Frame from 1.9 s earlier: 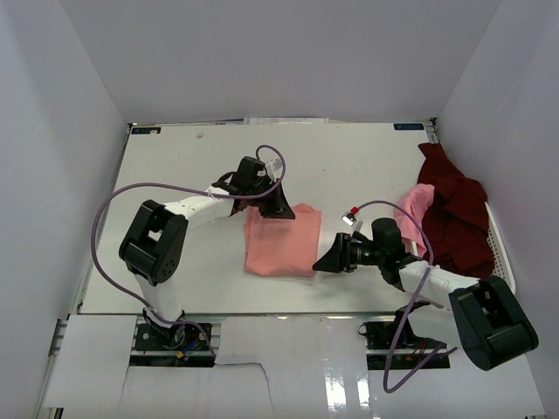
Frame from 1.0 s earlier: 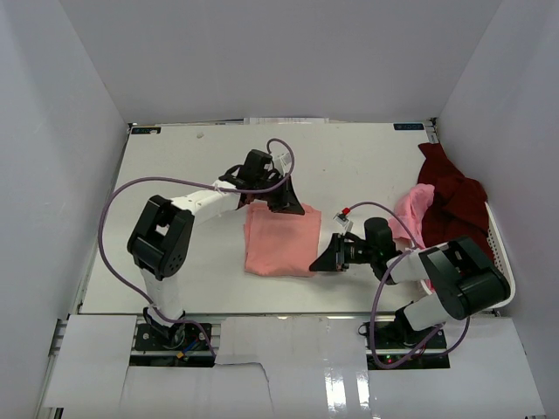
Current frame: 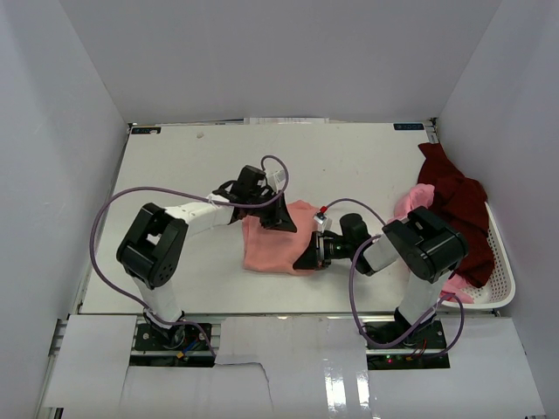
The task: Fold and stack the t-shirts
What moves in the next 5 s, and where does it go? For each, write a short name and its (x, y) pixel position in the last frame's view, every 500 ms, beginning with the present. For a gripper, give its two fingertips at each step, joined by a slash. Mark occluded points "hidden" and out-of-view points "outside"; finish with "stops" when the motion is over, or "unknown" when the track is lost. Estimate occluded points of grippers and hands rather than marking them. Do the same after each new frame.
folded salmon t-shirt: (280, 238) (280, 238) (280, 238) (277, 236) (274, 234) (273, 234) (273, 234) (273, 234) (273, 234) (274, 234) (270, 230)
robot's left gripper: (297, 230)/(297, 230) (294, 251)/(294, 251) (294, 247)/(294, 247) (288, 238)/(288, 238) (273, 219)/(273, 219) (276, 182)/(276, 182) (224, 203)/(245, 193) (223, 235)/(244, 225) (236, 231)/(251, 222) (244, 230)/(246, 229) (245, 227)/(247, 226)
robot's right gripper: (293, 264)/(293, 264) (292, 264)/(292, 264) (292, 264)/(292, 264) (292, 264)/(292, 264) (292, 262)/(292, 262) (291, 263)/(291, 263) (291, 263)/(291, 263) (292, 263)/(292, 263) (292, 263)/(292, 263) (286, 261)/(293, 260) (288, 226)/(297, 222)

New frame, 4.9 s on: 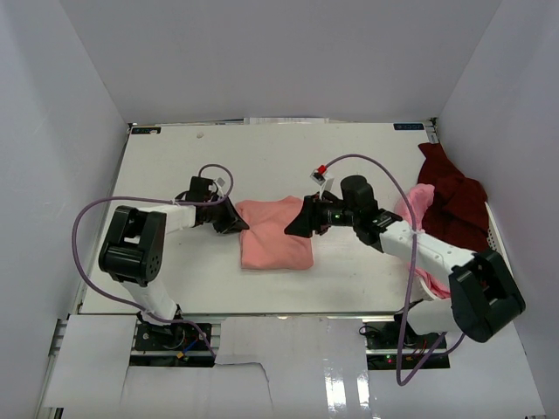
folded salmon t-shirt: (275, 234) (251, 213) (215, 180) (188, 156) (176, 155) (176, 155) (176, 155) (174, 153) (171, 152) (164, 152) (165, 152)
robot's left gripper: (246, 229)/(247, 227) (222, 199)/(224, 199) (186, 171)/(188, 170) (161, 151)/(162, 151) (135, 149)/(150, 146) (137, 124)/(149, 120) (169, 152)/(169, 152) (175, 159)/(175, 159) (166, 157)/(166, 157) (152, 161)/(152, 161) (153, 160)/(153, 160)
robot's right gripper: (285, 230)/(293, 226) (295, 227)/(305, 223) (299, 231)/(309, 227) (297, 223)/(307, 220) (293, 223)/(304, 221) (294, 225)/(304, 223) (296, 222)/(305, 220) stops

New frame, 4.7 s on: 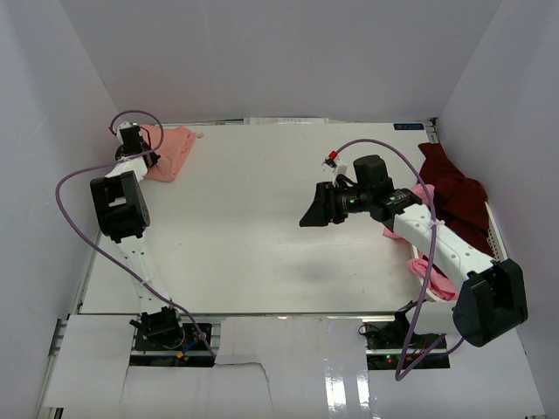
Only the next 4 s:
robot's left gripper: (150, 161)/(150, 161) (155, 160)/(155, 160) (168, 158)/(168, 158) (162, 161)/(176, 151) (154, 143)/(176, 130) (177, 175)/(201, 168) (174, 180)/(199, 174) (180, 191)/(204, 186) (185, 204)/(208, 200)
robot's right gripper: (300, 223)/(309, 220) (300, 223)/(309, 221) (300, 226)/(310, 224) (300, 227)/(310, 225) (300, 226)/(310, 224) (304, 230)/(314, 227) (306, 229)/(316, 225) (309, 234)/(318, 230) (309, 236)/(319, 232)

